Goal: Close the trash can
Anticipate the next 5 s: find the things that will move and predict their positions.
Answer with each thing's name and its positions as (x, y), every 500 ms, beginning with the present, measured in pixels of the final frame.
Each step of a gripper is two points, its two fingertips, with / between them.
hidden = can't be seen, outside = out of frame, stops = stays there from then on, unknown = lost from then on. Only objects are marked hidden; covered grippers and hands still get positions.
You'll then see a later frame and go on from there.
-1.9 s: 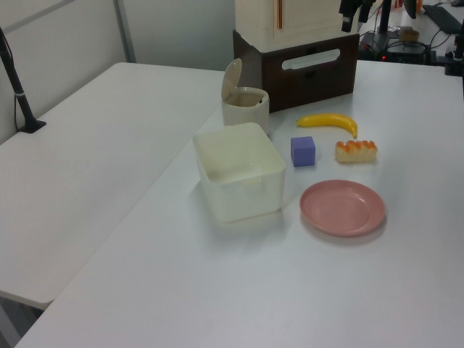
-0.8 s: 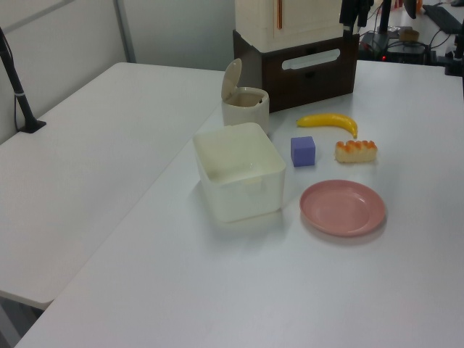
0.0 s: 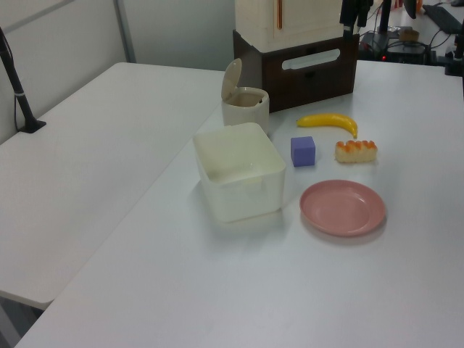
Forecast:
gripper: (361, 27)/(347, 39) (361, 27)/(347, 39) (361, 26)/(347, 39) (359, 28)/(349, 40) (356, 33)/(350, 41) (350, 39)/(349, 39) (303, 51)/(303, 51) (269, 53)/(269, 53) (248, 37)/(248, 37) (233, 37)/(233, 37) (230, 59)/(230, 59)

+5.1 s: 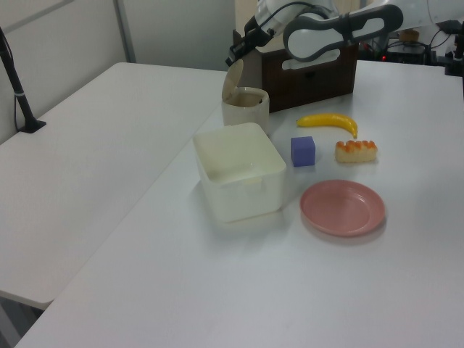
gripper: (229, 63)/(229, 63) (228, 65)/(228, 65) (230, 65)/(230, 65) (239, 70)/(239, 70) (247, 79)/(247, 79) (258, 93)/(258, 93) (261, 93)/(261, 93) (257, 86)/(257, 86) (257, 83)/(257, 83) (266, 94)/(266, 94) (266, 94)/(266, 94)

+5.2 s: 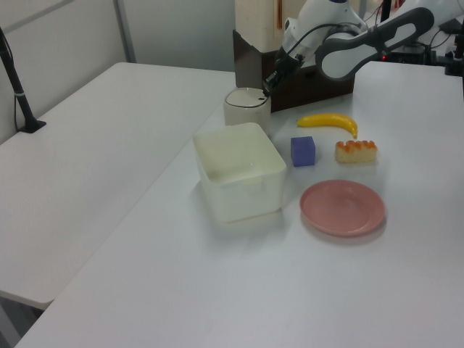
gripper: (266, 94)/(266, 94) (261, 99)/(261, 99) (261, 101)/(261, 101) (261, 101)/(261, 101) (261, 101)/(261, 101) (261, 101)/(261, 101) (259, 98)/(259, 99) stops

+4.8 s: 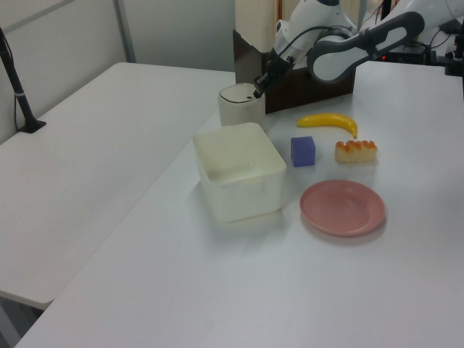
gripper: (257, 95)/(257, 96) (257, 95)/(257, 96) (257, 95)/(257, 96) (257, 95)/(257, 95) (254, 88)/(254, 88) (255, 83)/(255, 83) (255, 82)/(255, 82) (250, 85)/(250, 86) (244, 87)/(244, 87) (243, 92)/(243, 92) (243, 94)/(243, 94)

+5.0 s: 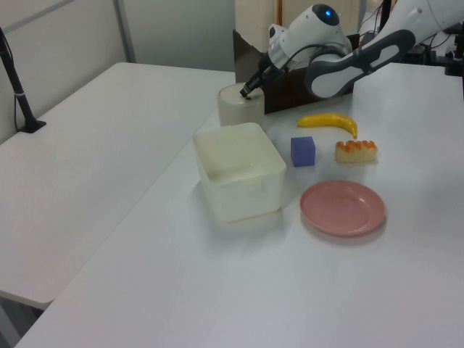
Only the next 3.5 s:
gripper: (243, 94)/(243, 94) (242, 92)/(242, 92) (243, 84)/(243, 84) (254, 53)/(254, 54) (311, 32)/(311, 32) (377, 2)/(377, 2) (380, 9)/(378, 11) (386, 0)/(374, 9)

